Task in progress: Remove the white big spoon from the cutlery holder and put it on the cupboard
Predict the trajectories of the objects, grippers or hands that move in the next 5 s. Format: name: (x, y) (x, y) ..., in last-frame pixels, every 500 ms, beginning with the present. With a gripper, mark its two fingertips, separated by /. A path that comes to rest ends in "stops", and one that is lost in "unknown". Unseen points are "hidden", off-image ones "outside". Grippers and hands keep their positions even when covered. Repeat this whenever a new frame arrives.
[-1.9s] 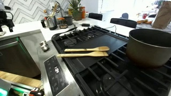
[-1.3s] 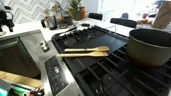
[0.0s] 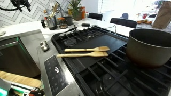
gripper: (30, 11)/(22, 12) (38, 8)/(30, 9) (41, 8)/(33, 8) (43, 9)/(36, 9) (48, 13)/(41, 11) (50, 16)/(43, 14) (50, 17)/(45, 15) (50, 17)/(47, 16) (50, 18)/(48, 17) stops

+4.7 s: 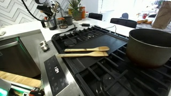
big white spoon: (53, 13) (53, 12) (52, 12) (50, 10) (48, 7) (48, 6) (49, 6) (53, 10) (58, 18) (59, 25) (60, 27)
gripper: (50, 18)/(49, 18) (49, 17)/(48, 17) (49, 16)/(48, 16) (48, 15)/(47, 14) (46, 11)/(45, 10) (47, 8)/(46, 8) (47, 8)/(47, 8) (51, 12)/(51, 12) (56, 20)/(55, 19) (57, 26)/(57, 26) (58, 30)/(58, 29)

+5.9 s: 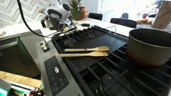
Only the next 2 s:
gripper: (59, 32)/(57, 29) (60, 32)/(57, 26) (60, 30)/(55, 25) (59, 21)/(53, 19) (54, 15)/(48, 14)

